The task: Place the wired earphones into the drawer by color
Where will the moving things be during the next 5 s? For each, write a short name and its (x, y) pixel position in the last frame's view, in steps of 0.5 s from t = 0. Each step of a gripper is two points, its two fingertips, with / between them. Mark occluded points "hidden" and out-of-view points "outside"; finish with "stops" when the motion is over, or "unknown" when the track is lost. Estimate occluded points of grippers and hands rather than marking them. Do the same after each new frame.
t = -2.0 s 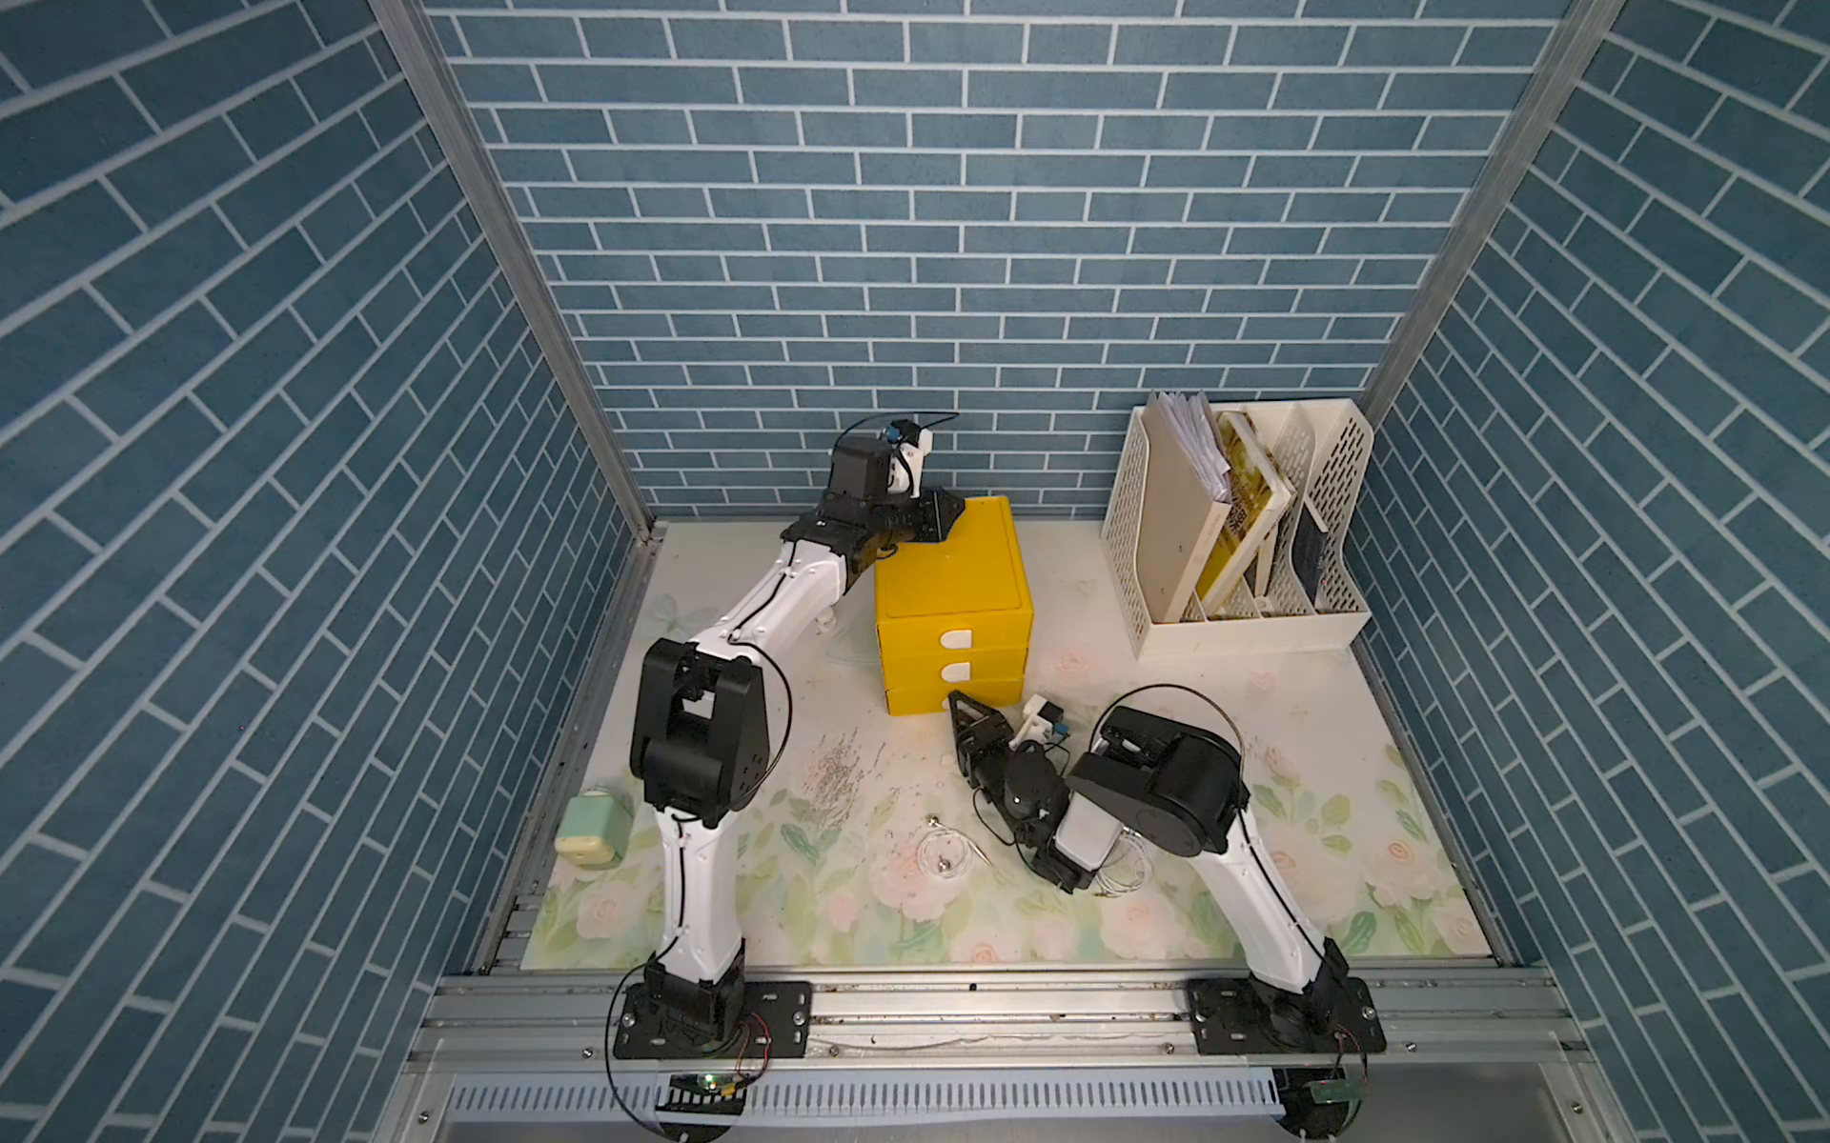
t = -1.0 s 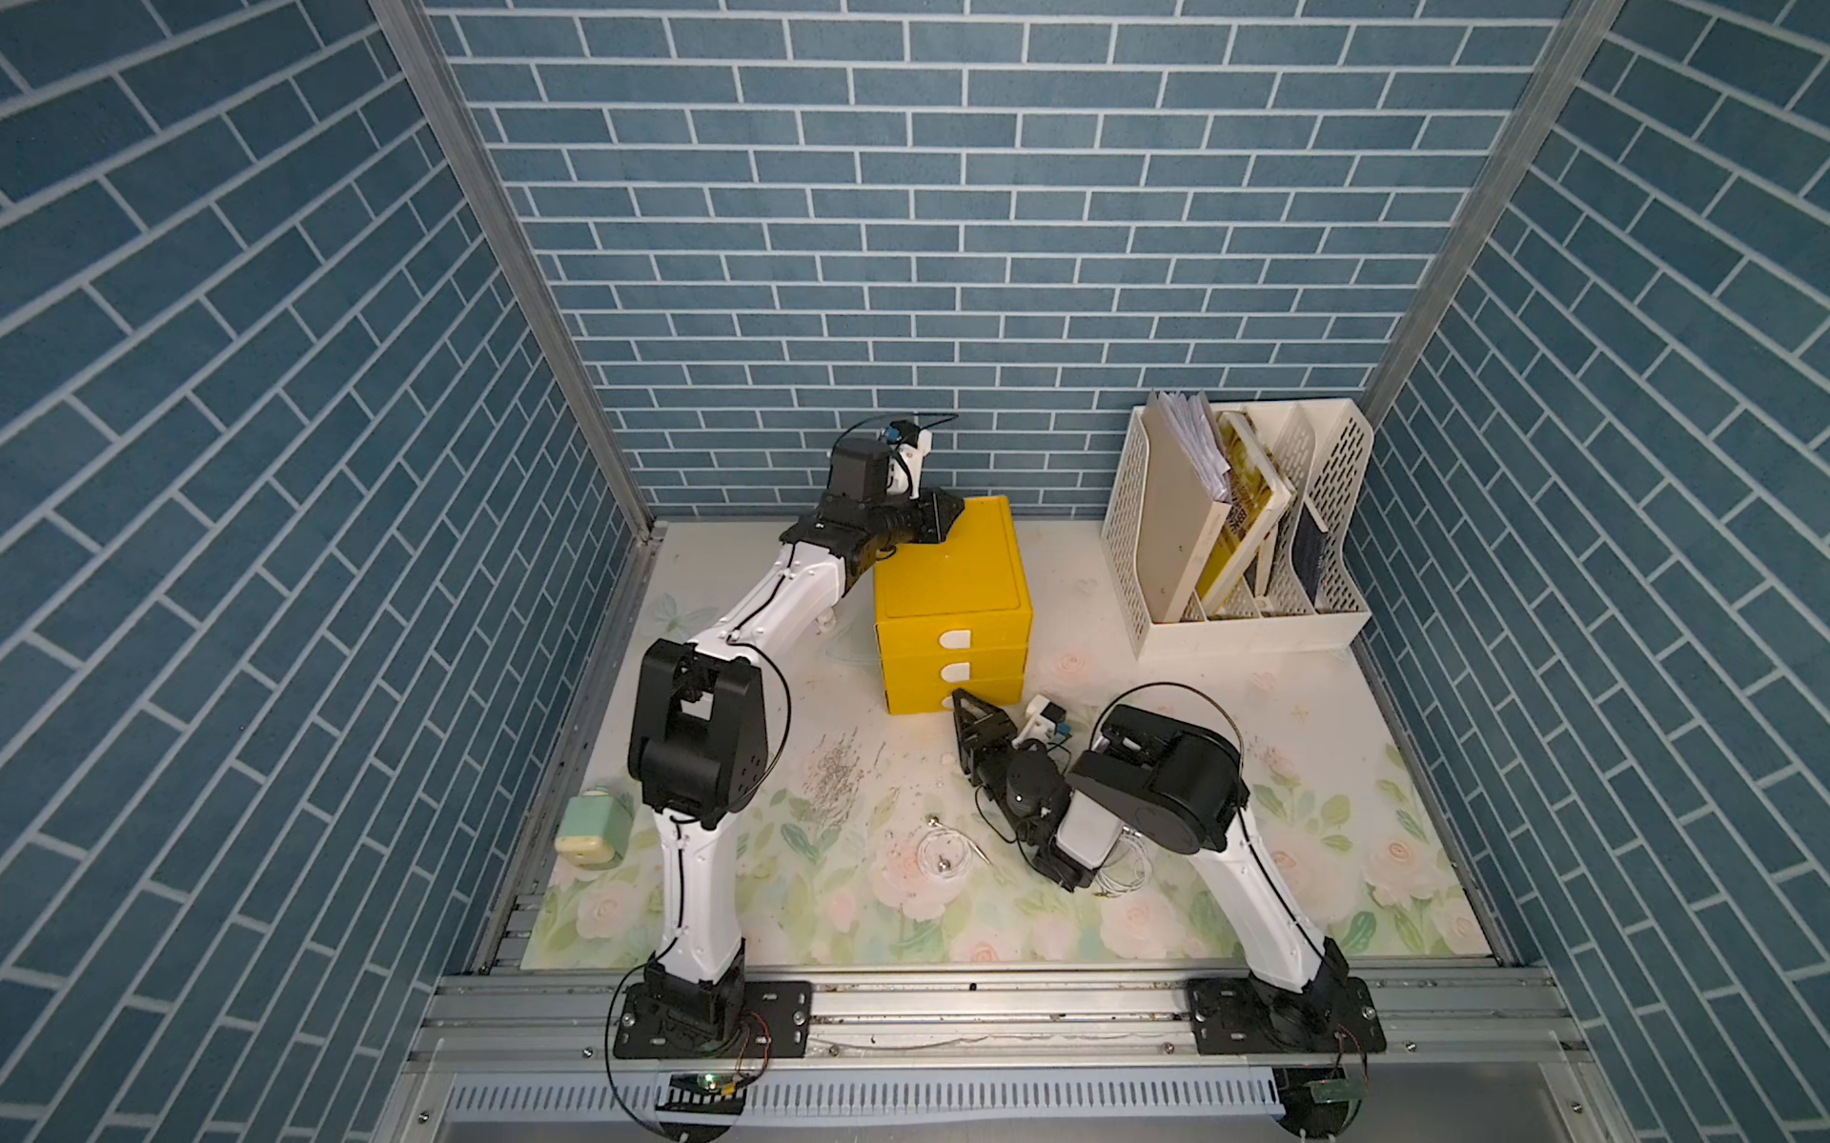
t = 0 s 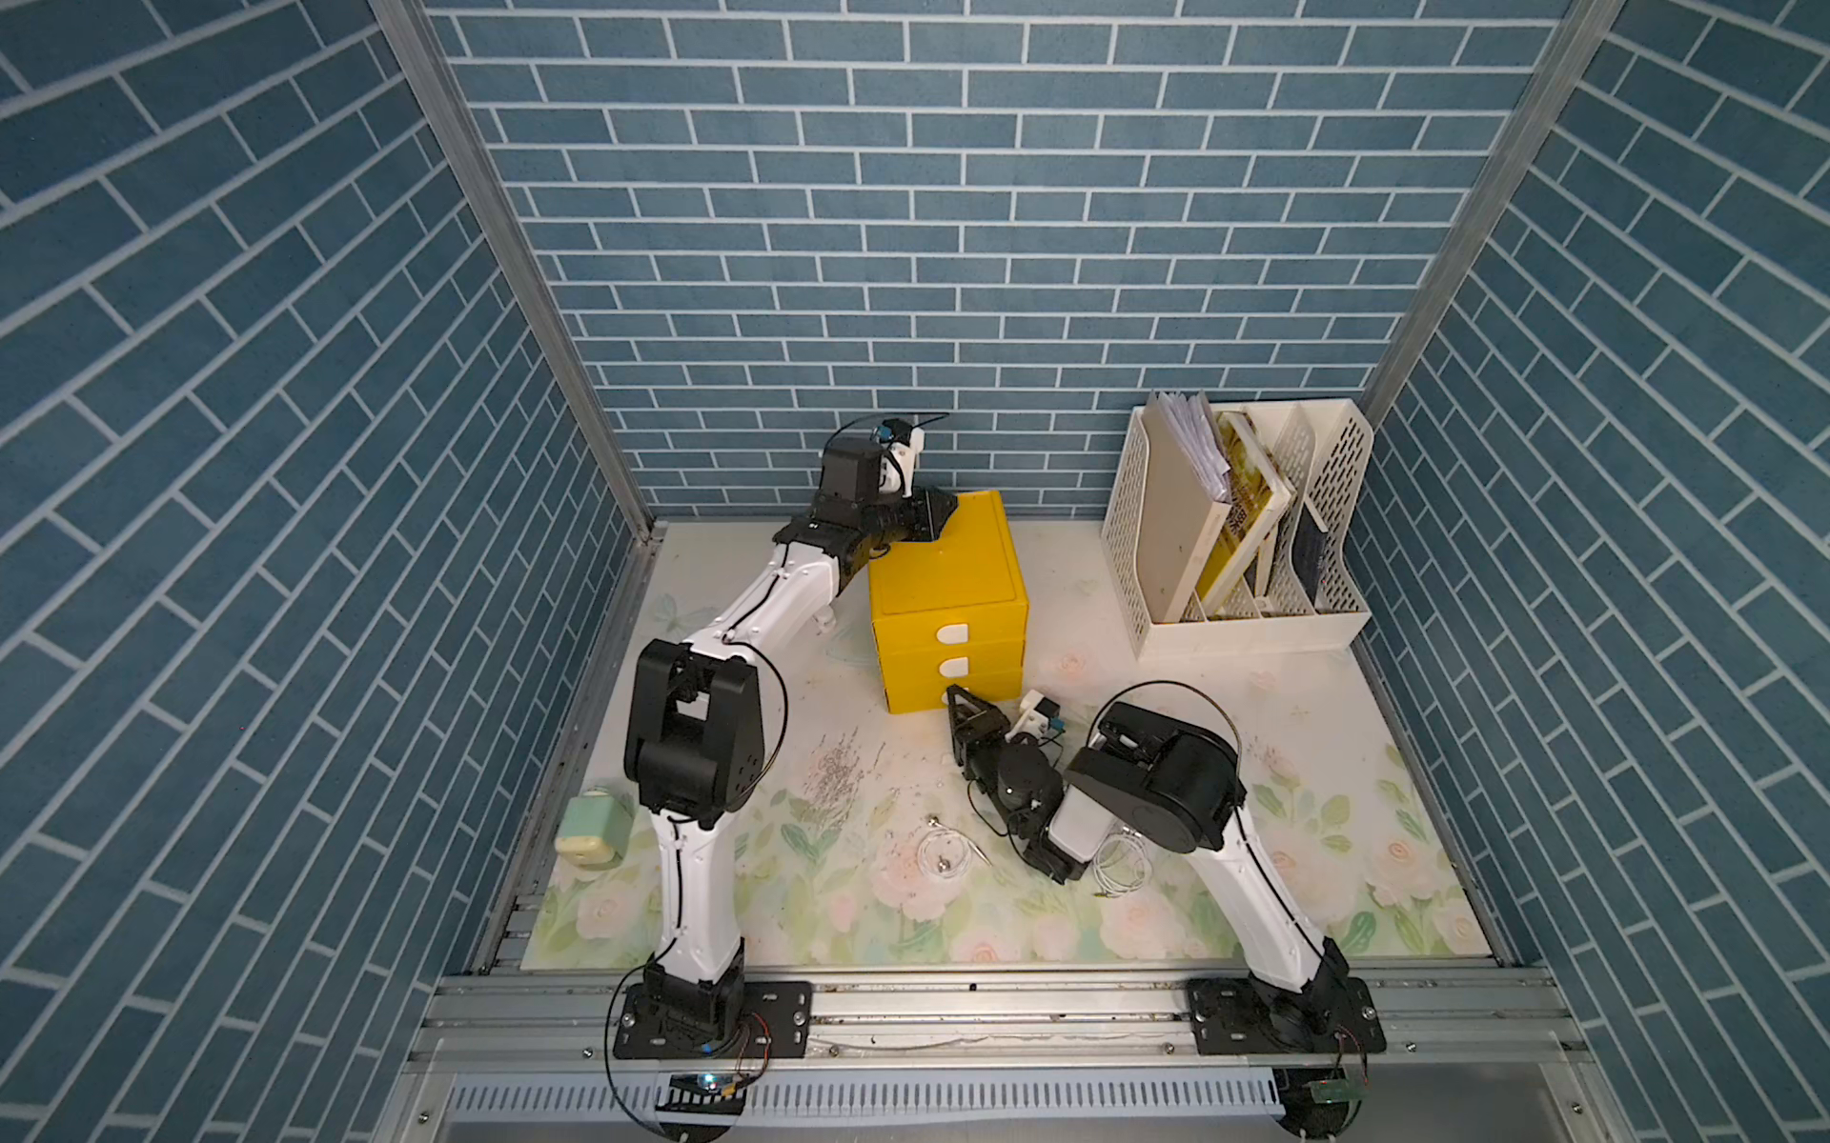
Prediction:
yellow drawer: (952, 680) (957, 690) (961, 708) (966, 728) stops
robot's left gripper: (944, 504)/(954, 503) (946, 505)/(956, 505) (946, 506)/(956, 506) (942, 505)/(953, 505) (944, 505)/(954, 504) (938, 508)/(972, 504) (929, 486)/(979, 474) (905, 481)/(968, 481) (949, 632)/(1015, 645) (952, 683)/(1018, 696) (953, 688)/(1019, 698)
robot's right gripper: (953, 689)/(953, 702) (959, 698)/(959, 711) (963, 732)/(964, 746) (971, 768)/(974, 784) (969, 779)/(972, 795) (975, 783)/(983, 810) (993, 766)/(1004, 792) (1112, 728)/(1138, 751) (1129, 801)/(1168, 814) (1128, 846)/(1163, 851) (1132, 867)/(1164, 870)

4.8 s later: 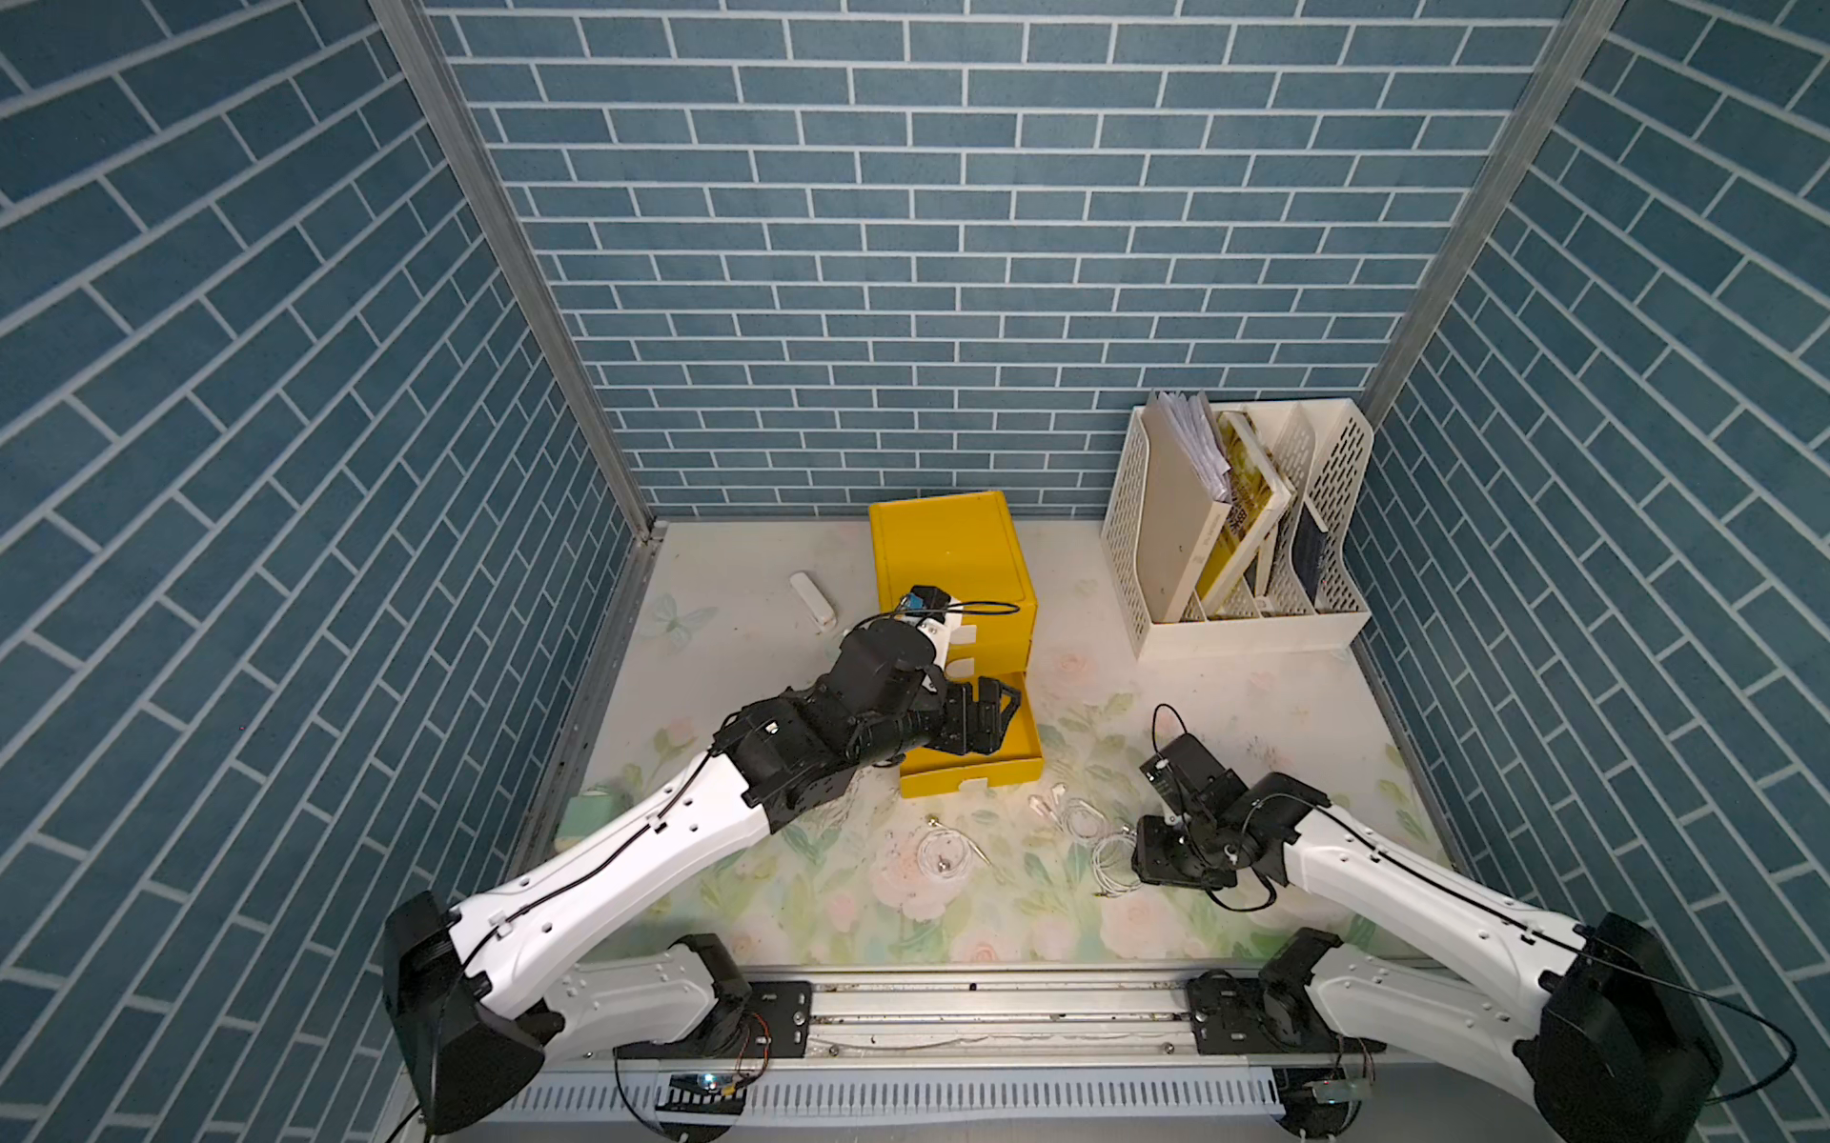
coiled white earphones: (1115, 860) (1115, 860) (1115, 860) (1115, 860) (1114, 850) (1109, 833) (1094, 795) (1078, 758) (1067, 742) (1058, 741) (1048, 740)
robot's left gripper: (954, 686)/(1020, 697) (952, 686)/(1017, 697) (951, 688)/(1017, 699) (949, 687)/(1014, 698) (945, 687)/(1011, 697) (942, 688)/(1008, 699) (968, 717)/(1027, 725) (1019, 740)/(1067, 745) (1032, 751)/(1062, 753) (1049, 754)/(1059, 755) (1049, 754)/(1054, 754)
robot's right gripper: (1134, 866)/(1166, 869) (1134, 871)/(1166, 873) (1128, 859)/(1159, 861) (1131, 862)/(1154, 862) (1138, 861)/(1147, 861) (1141, 839)/(1142, 839) (1138, 804)/(1139, 804) (1100, 753)/(1101, 753) (1083, 749)/(1084, 749) (1074, 749)/(1075, 749) (1066, 759)/(1079, 758)

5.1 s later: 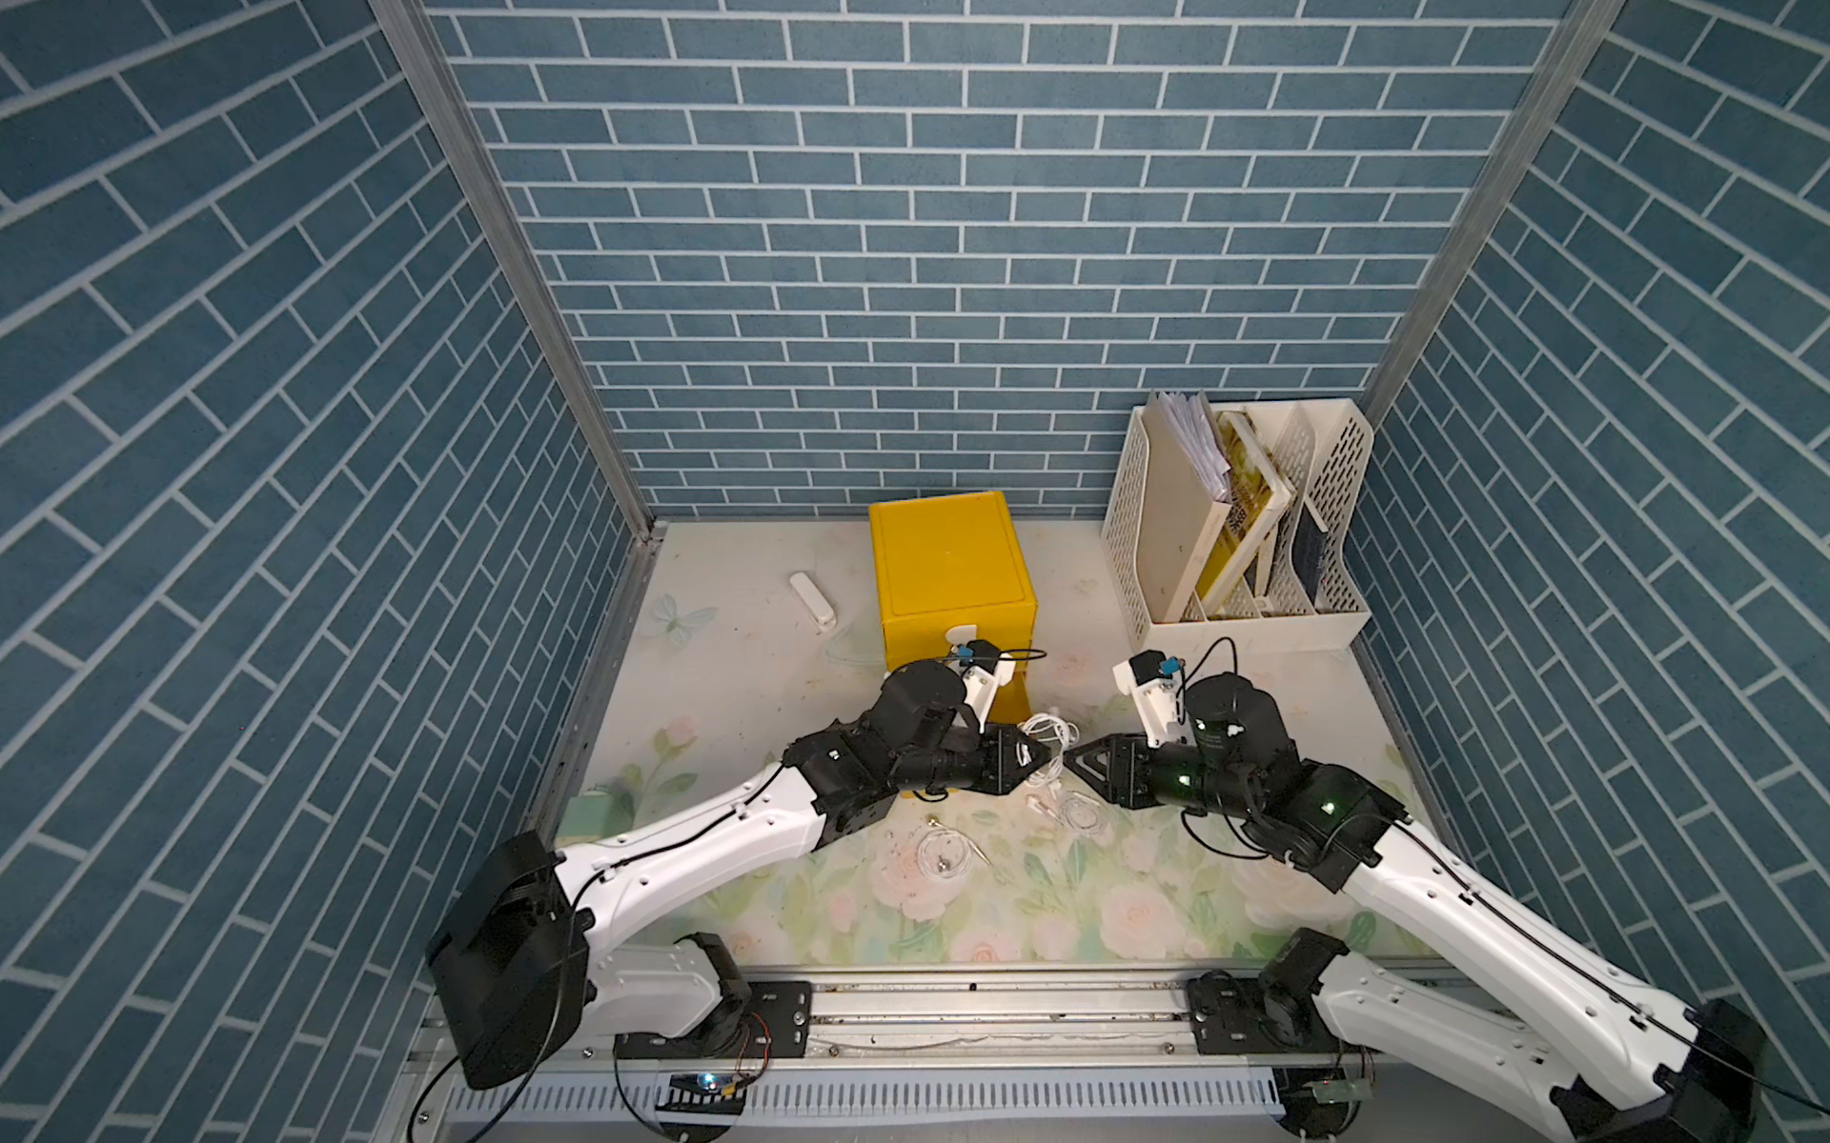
coiled white earphones: (1047, 740) (1008, 738) (969, 736) (938, 734) hidden hidden hidden hidden (935, 749) stops
robot's left gripper: (1046, 754)/(1051, 755) (1003, 743)/(1009, 744) (961, 756)/(968, 757) (935, 737)/(942, 736) (940, 734)/(950, 732) (921, 740)/(966, 734) (914, 710)/(971, 703) (911, 695)/(969, 691) (894, 710)/(953, 707) (887, 735)/(946, 732) (894, 744)/(950, 740)
robot's right gripper: (1064, 759)/(1081, 758) (1068, 758)/(1088, 756) (1071, 762)/(1092, 761) (1072, 768)/(1093, 767) (1076, 792)/(1101, 792) (1092, 829)/(1123, 828) (1098, 834)/(1129, 834) (1091, 822)/(1122, 821) (1094, 826)/(1112, 824) (1105, 822)/(1107, 822) (1113, 806)/(1114, 806)

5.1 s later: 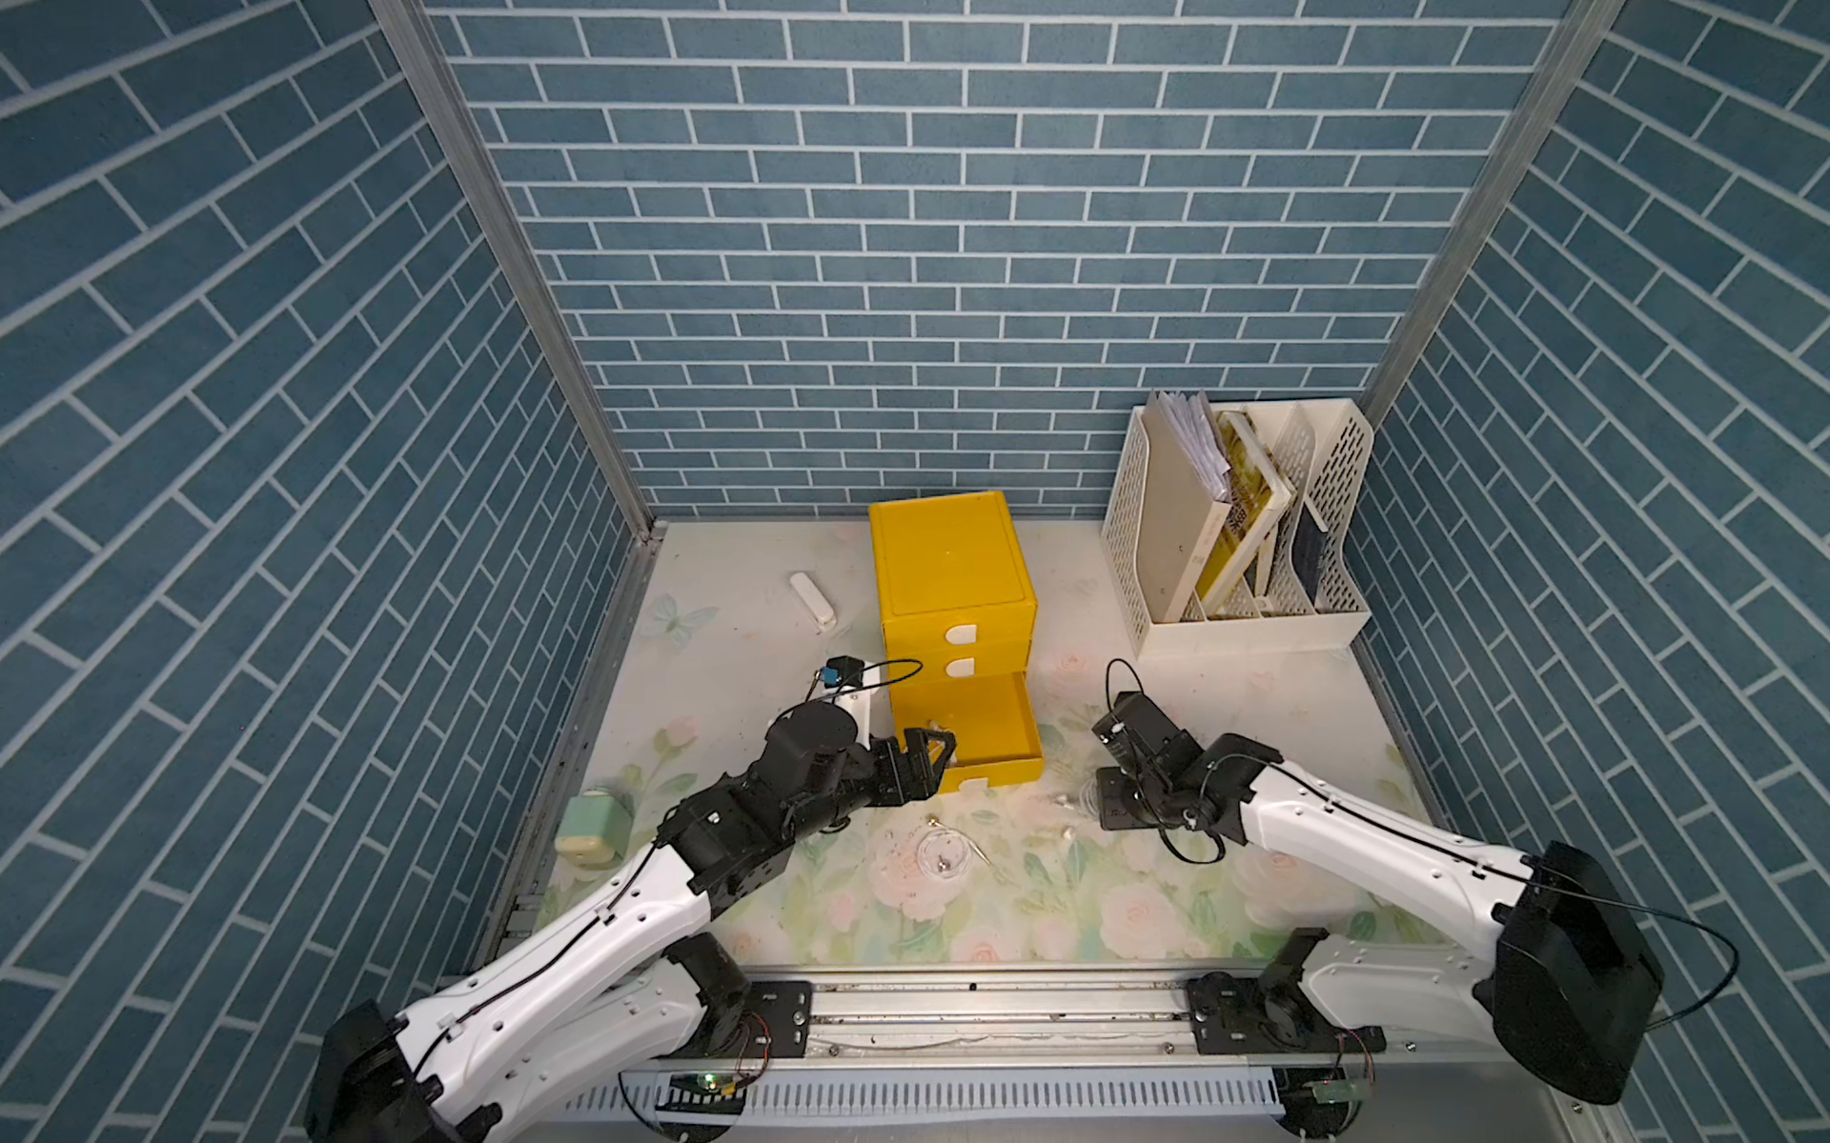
coiled white earphones: (1089, 794) (1078, 754) (1066, 750) (1057, 750) (1055, 754) (1049, 757) (1049, 757) (1044, 754) (1011, 734) (977, 714) (959, 713)
robot's left gripper: (899, 745)/(955, 741) (930, 759)/(982, 756) (999, 790)/(1047, 789) (1012, 755)/(1069, 764) (1017, 758)/(1066, 767) (1042, 753)/(1057, 756) (1047, 751)/(1055, 753) (1043, 749)/(1050, 750) (1012, 723)/(1017, 723) (956, 697)/(962, 697) (943, 700)/(950, 700)
robot's right gripper: (1114, 801)/(1114, 801) (1097, 754)/(1098, 754) (1080, 752)/(1081, 752) (1074, 752)/(1075, 752) (1072, 759)/(1073, 759) (1068, 762)/(1069, 762) (1065, 762)/(1068, 762) (1059, 760)/(1085, 756) (1072, 751)/(1100, 748) stops

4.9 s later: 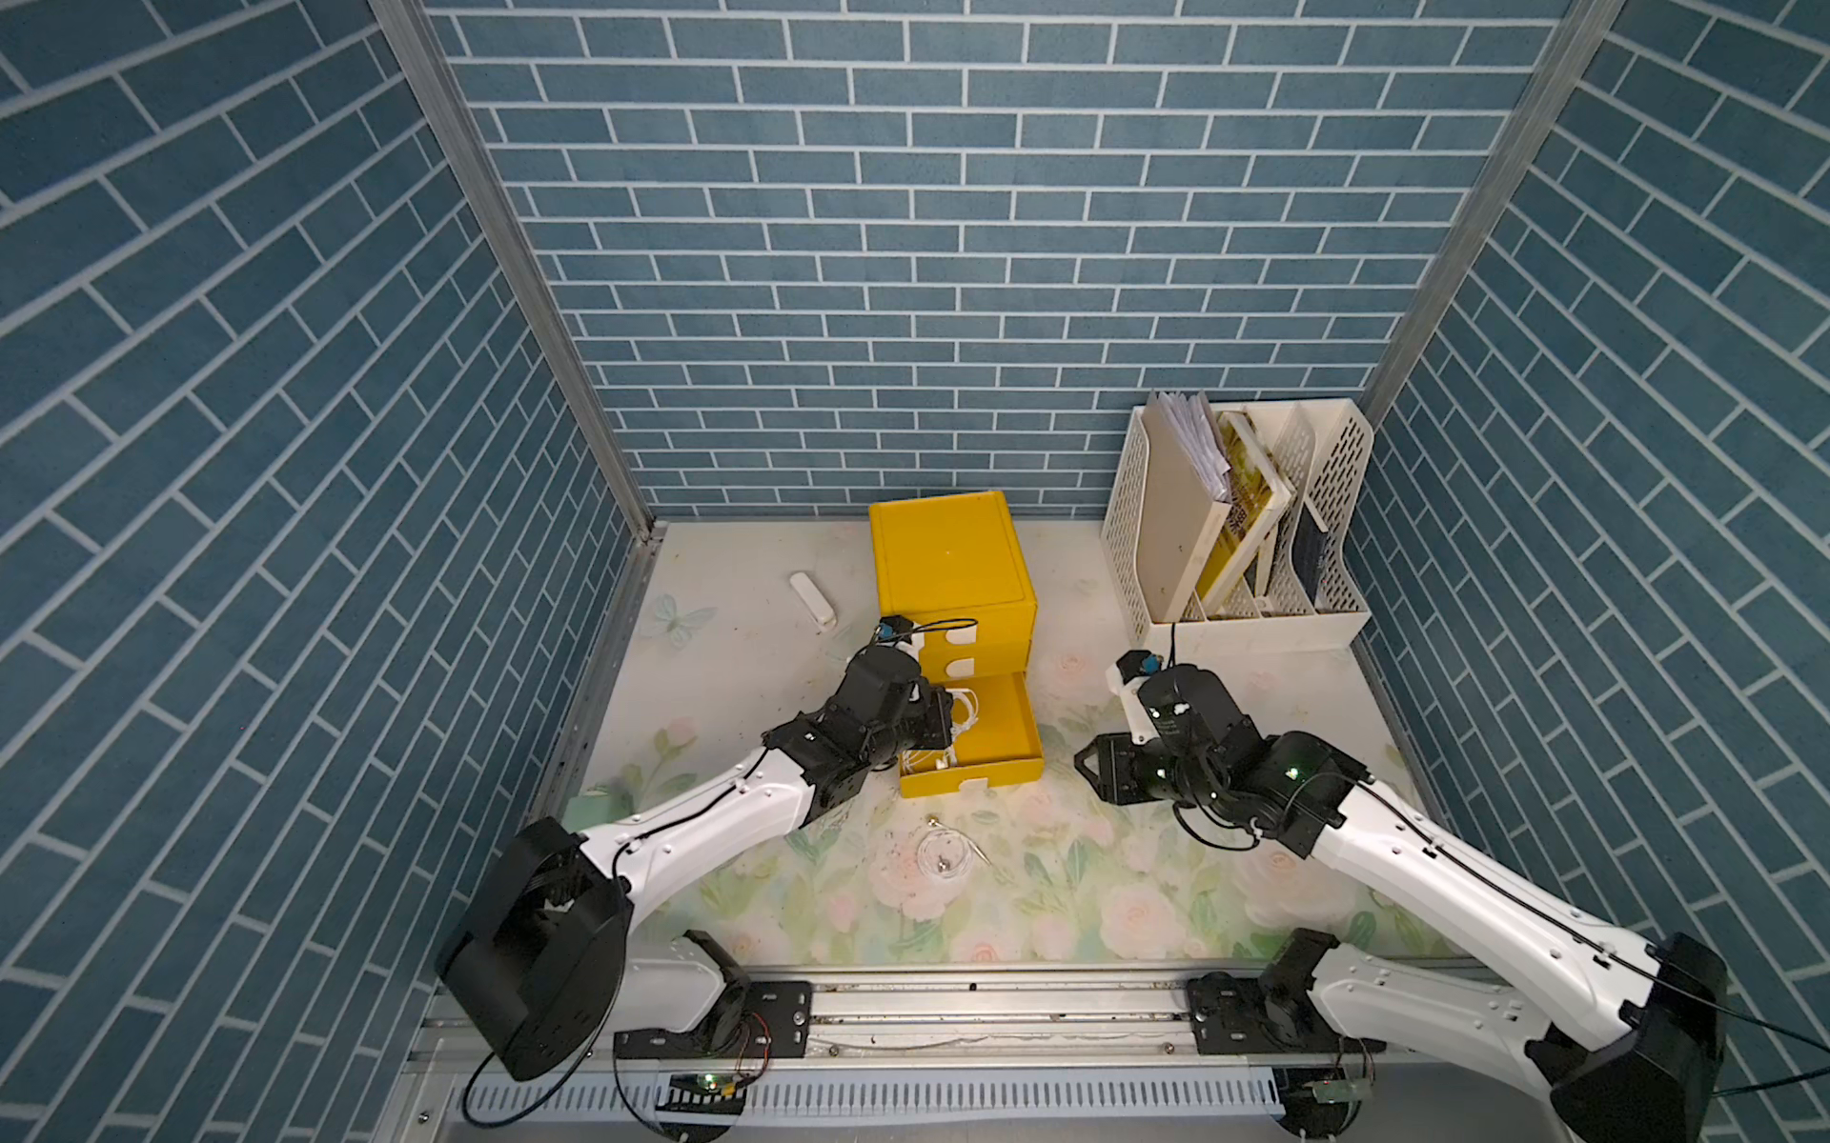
robot's left gripper: (945, 699)/(952, 698) (947, 710)/(960, 710) (937, 713)/(980, 713) (931, 691)/(984, 692) (877, 726)/(930, 725) (867, 759)/(918, 755) (896, 859)/(942, 853) (894, 870)/(933, 863) (902, 853)/(936, 848) stops
robot's right gripper: (1077, 761)/(1104, 759) (1082, 787)/(1109, 784) (1081, 819)/(1107, 818) (1038, 848)/(1065, 842) (969, 847)/(1000, 834) (962, 851)/(992, 835) (1011, 816)/(1042, 805) (1037, 816)/(1067, 807) (1048, 824)/(1078, 815) stops

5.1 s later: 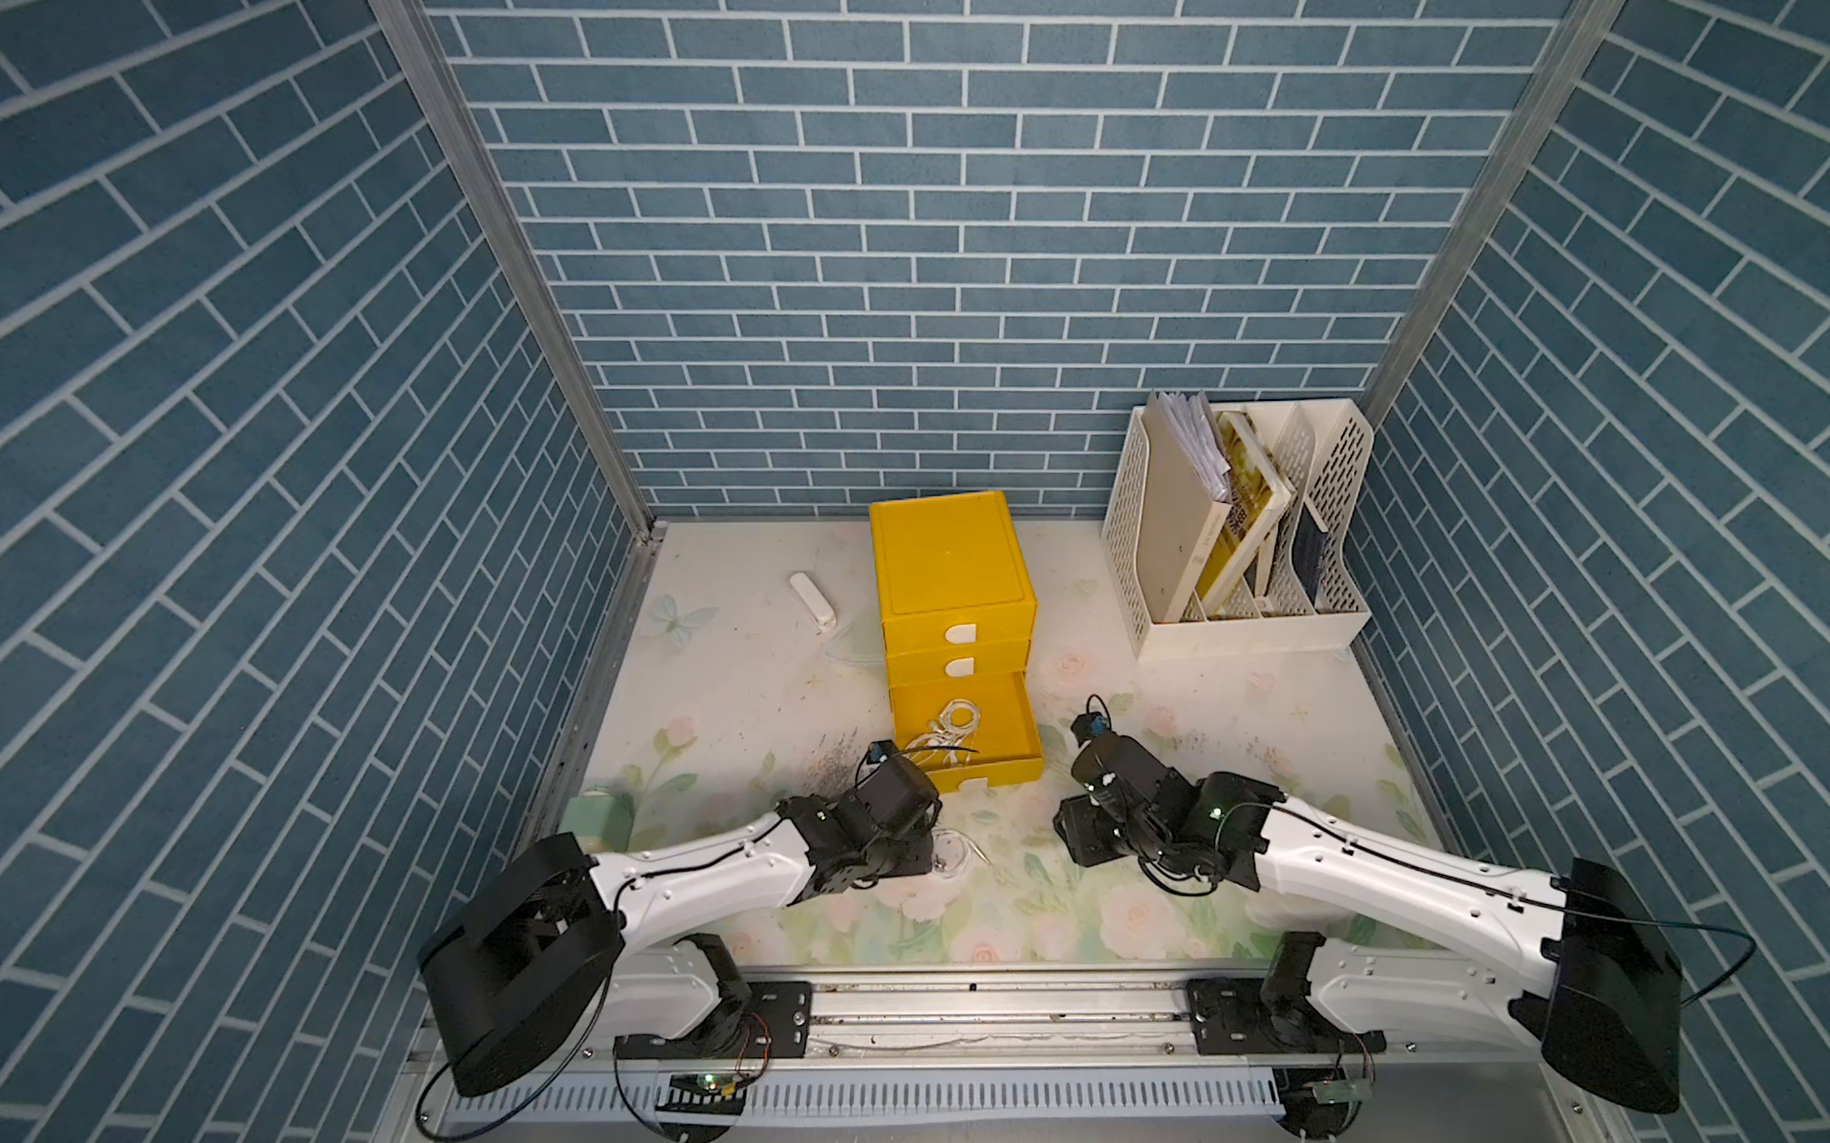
coiled white earphones: (946, 849) (946, 849) (949, 844) (949, 841) (956, 822) (963, 807) (967, 806) (971, 806) (978, 802) (992, 770) (1000, 741)
robot's left gripper: (902, 846)/(931, 844) (910, 843)/(936, 841) (928, 837)/(938, 837) (928, 841)/(932, 841) (931, 827)/(934, 828) (939, 811)/(942, 811) (944, 805)/(947, 805) (953, 810)/(957, 810) (950, 806)/(960, 807) (898, 768)/(959, 766) (857, 771)/(917, 766)
robot's right gripper: (1056, 824)/(1087, 816) (1057, 824)/(1087, 816) (1061, 830)/(1091, 822) (1061, 830)/(1091, 822) (1035, 813)/(1063, 805) (1008, 835)/(1031, 825) (982, 836)/(1005, 827) (971, 820)/(989, 814) (982, 812)/(984, 811) (997, 781)/(999, 780) (1001, 740)/(1003, 740)

